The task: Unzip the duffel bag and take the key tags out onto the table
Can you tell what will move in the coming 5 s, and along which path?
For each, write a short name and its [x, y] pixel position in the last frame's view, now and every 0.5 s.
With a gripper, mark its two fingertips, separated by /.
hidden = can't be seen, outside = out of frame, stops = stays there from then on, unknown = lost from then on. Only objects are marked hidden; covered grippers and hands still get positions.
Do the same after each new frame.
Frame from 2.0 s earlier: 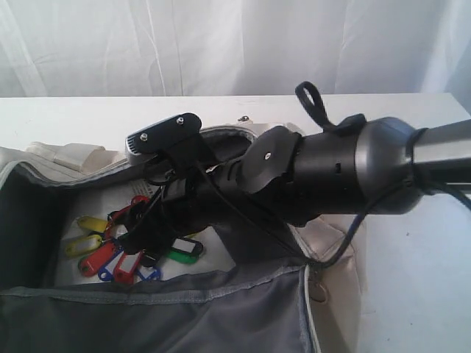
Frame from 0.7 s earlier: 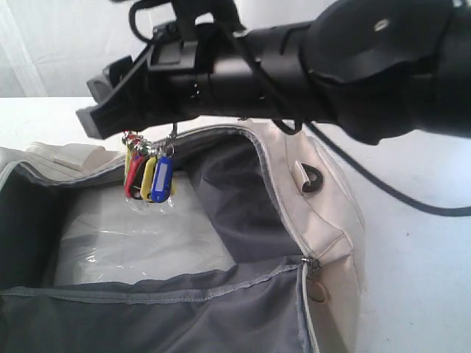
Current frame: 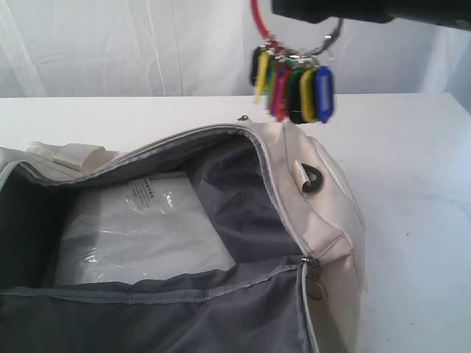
bunch of colorful key tags: [293, 75] [396, 168] [405, 248] [406, 261] [402, 261] [403, 263] stops
robot's right gripper: outside [402, 92]/[450, 87] [404, 191]/[446, 197] [386, 208]/[426, 217] [375, 221]/[413, 229] [377, 197]/[441, 211] [412, 135]/outside outside outside outside outside

